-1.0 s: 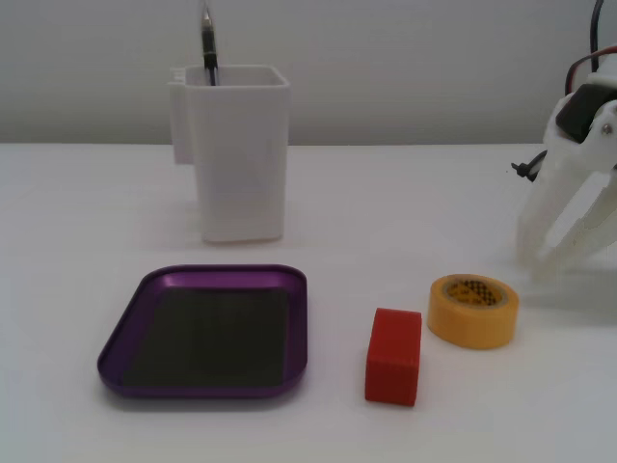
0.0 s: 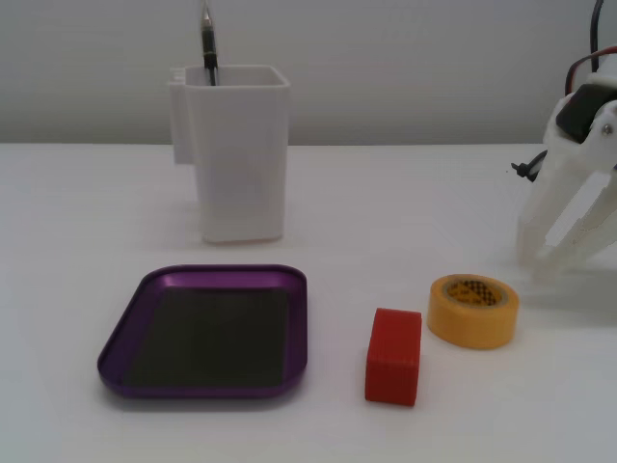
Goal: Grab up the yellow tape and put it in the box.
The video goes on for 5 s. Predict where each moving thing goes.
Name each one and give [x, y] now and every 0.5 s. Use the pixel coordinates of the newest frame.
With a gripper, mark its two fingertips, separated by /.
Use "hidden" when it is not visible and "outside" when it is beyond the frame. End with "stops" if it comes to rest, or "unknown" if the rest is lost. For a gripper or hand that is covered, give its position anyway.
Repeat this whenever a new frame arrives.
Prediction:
yellow tape roll: [473, 311] [473, 311] [473, 311] [473, 311] [473, 311] [473, 311] [476, 303] [446, 247] [326, 154] [252, 240] [218, 294]
white robot gripper: [525, 265]/[539, 280] [510, 220]/[524, 234] [503, 210]/[536, 219] [488, 257]/[540, 251] [485, 270]/[533, 264] [484, 291]/[531, 286] [488, 308]/[529, 305] [457, 251]/[485, 255] [337, 156]/[365, 183] [266, 245]/[295, 260] [235, 284]/[265, 293]

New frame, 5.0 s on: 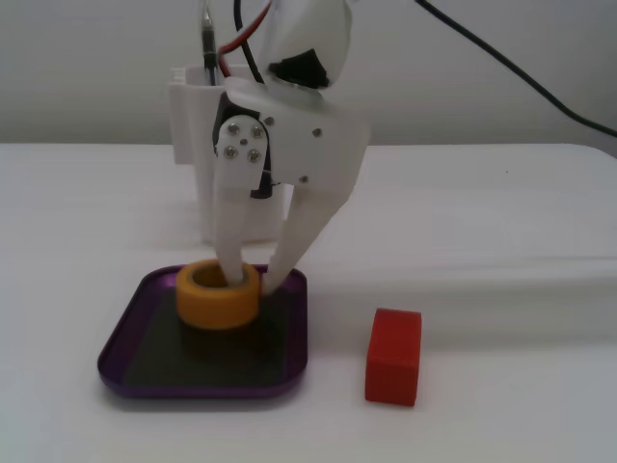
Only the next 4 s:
white robot gripper: [235, 284]/[265, 293] [200, 157]/[273, 137] outside outside outside [488, 245]/[535, 275] [500, 249]/[535, 274] [511, 253]/[535, 273] [521, 256]/[535, 272]

